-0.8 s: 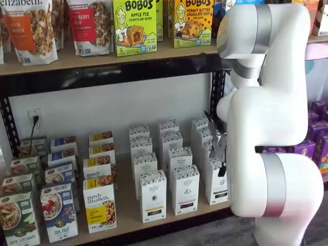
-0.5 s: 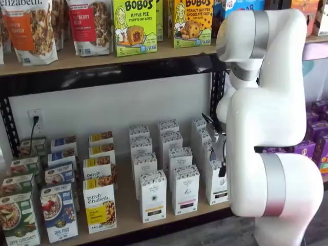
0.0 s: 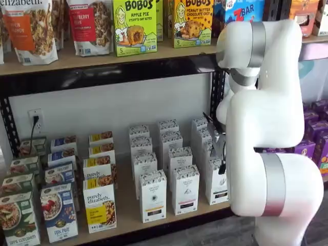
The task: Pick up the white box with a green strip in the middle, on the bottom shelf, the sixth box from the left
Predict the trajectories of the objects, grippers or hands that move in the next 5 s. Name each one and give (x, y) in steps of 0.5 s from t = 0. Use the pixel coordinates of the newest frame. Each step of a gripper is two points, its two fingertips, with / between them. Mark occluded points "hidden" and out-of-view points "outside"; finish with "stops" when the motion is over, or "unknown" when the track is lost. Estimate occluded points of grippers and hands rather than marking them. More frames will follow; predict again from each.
white box with green strip: (220, 181) (220, 181) (220, 181) (220, 181) (220, 181) (220, 181) (220, 181) (221, 183) (222, 190) (221, 194) (219, 193)
robot gripper: (221, 174)/(241, 171) (222, 174)/(240, 171) (222, 175)/(239, 172) (223, 176)/(238, 173) (223, 176)/(236, 173) (223, 177)/(235, 174) (223, 177)/(235, 174) (224, 179)/(236, 176) (225, 186)/(237, 183) stops

